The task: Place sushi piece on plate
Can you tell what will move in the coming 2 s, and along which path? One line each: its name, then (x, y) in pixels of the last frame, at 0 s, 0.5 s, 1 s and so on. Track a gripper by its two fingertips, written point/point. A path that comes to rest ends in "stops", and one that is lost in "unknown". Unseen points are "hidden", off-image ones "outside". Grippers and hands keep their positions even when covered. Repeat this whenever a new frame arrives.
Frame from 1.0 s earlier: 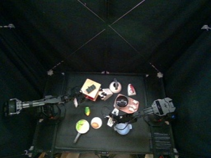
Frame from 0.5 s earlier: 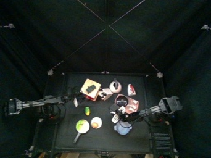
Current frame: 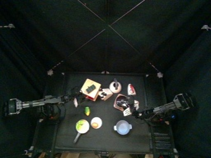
white slotted spatula: (131, 109) (134, 108) (134, 107) (134, 107) (135, 107)
robot's right gripper: (122, 107)/(126, 105) (125, 104)/(129, 103) (125, 105)/(129, 104) (128, 104)/(132, 103) (127, 104)/(134, 103)

